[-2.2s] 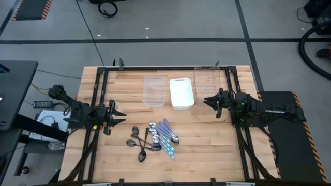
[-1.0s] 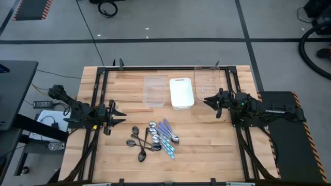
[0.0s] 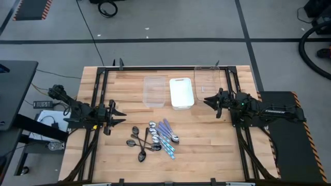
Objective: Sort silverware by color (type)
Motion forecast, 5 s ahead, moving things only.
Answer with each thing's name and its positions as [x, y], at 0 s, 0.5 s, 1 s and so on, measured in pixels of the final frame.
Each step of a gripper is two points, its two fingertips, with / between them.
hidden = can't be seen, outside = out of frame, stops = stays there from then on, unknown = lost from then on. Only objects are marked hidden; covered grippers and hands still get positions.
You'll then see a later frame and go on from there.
robot's left gripper: [127, 115]/[126, 120] [127, 115]/[126, 120] [127, 115]/[126, 120] [126, 114]/[125, 118] [125, 113]/[124, 117] [126, 114]/[125, 118] [128, 112]/[127, 117] [131, 119]/[131, 125] [134, 121]/[134, 127] stops
robot's right gripper: [203, 101]/[204, 99] [203, 101]/[204, 99] [203, 101]/[204, 99] [204, 99]/[204, 97] [206, 95]/[206, 93] [203, 94]/[204, 92] [194, 99]/[194, 96] [179, 109]/[180, 106] [167, 120]/[168, 117] [164, 128]/[165, 124] [169, 128]/[172, 123]

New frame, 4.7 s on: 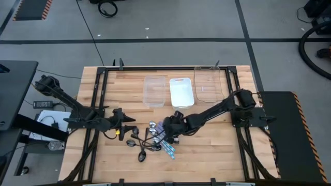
purple-handled spoon: [171, 131] [171, 131] [173, 132] [177, 131] [178, 131] [179, 130] [180, 118] [180, 103] [181, 94] [181, 95] [181, 97]
robot's right gripper: [165, 129]/[168, 124] [169, 128]/[172, 123] [175, 131]/[178, 126] [178, 132]/[180, 128] [182, 135]/[184, 132] [183, 133]/[183, 132] [181, 129]/[182, 129] [179, 106]/[180, 105] [182, 93]/[182, 92] [183, 98]/[183, 97] [182, 100]/[185, 97]

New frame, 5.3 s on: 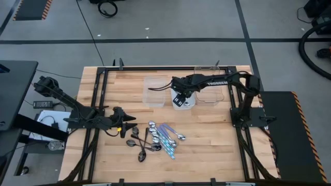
purple-handled spoon: [174, 132] [174, 132] [174, 132] [174, 132] [174, 132] [174, 132] [173, 132] [173, 130] [174, 124] [174, 119] [176, 110]
robot's left gripper: [136, 119]/[138, 124] [136, 117]/[138, 123] [136, 116]/[138, 122] [136, 112]/[138, 119] [137, 113]/[138, 120] [137, 113]/[138, 120] [136, 122]/[137, 128] [135, 126]/[135, 132] stops
robot's right gripper: [180, 99]/[184, 95] [174, 98]/[177, 93] [171, 110]/[174, 105] [173, 118]/[176, 113] [173, 129]/[176, 124] [175, 135]/[177, 130] [176, 135]/[177, 134] [177, 132]/[177, 131] [178, 129]/[178, 129] [177, 124]/[177, 124] [179, 114]/[179, 114]

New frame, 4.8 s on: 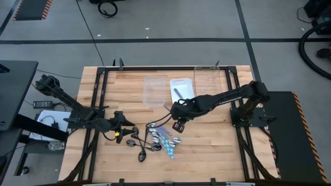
purple-handled spoon: [174, 114] [178, 103] [180, 93] [184, 87] [184, 88] [184, 89] [183, 91] [180, 94] stops
robot's left gripper: [135, 125]/[136, 131] [136, 125]/[136, 131] [136, 123]/[137, 129] [136, 122]/[137, 128] [136, 122]/[137, 127] [138, 122]/[138, 128] [143, 123]/[143, 131] [148, 128]/[148, 135] [153, 133]/[152, 140] [161, 134]/[162, 141] [158, 142]/[157, 149]
robot's right gripper: [178, 118]/[178, 118] [181, 107]/[181, 107] [183, 98]/[183, 98] [184, 90]/[184, 90] [185, 91]/[185, 91] [184, 92]/[184, 92] [184, 95]/[184, 95] [183, 98]/[183, 98] [180, 98]/[182, 94] [178, 100]/[180, 95] [186, 108]/[188, 104]

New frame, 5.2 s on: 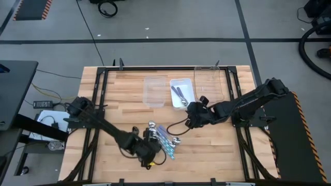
black spoon: [148, 144] [148, 144] [148, 143] [148, 142] [146, 141] [146, 132] [147, 123] [148, 112] [152, 102] [156, 91] [155, 91]
black spoon: [138, 137] [138, 137] [139, 136] [143, 132] [145, 129] stops
black spoon: [144, 147] [144, 147] [144, 147] [144, 148] [144, 151] [140, 156] stops
robot's left gripper: [156, 145]/[156, 152] [158, 146]/[159, 153] [157, 146]/[158, 151] [157, 146]/[157, 147] [155, 147]/[155, 148] [158, 135]/[158, 136] [158, 131]/[158, 131] [161, 111]/[161, 111] [167, 88]/[167, 88] [166, 81]/[166, 81] [162, 84]/[163, 84]
robot's right gripper: [186, 111]/[188, 107] [184, 110]/[187, 106] [182, 111]/[185, 107] [182, 111]/[185, 107] [180, 110]/[182, 106] [179, 112]/[181, 107] [180, 117]/[182, 112] [183, 124]/[185, 120] [187, 129]/[189, 125] [189, 136]/[189, 131] [192, 135]/[192, 129]

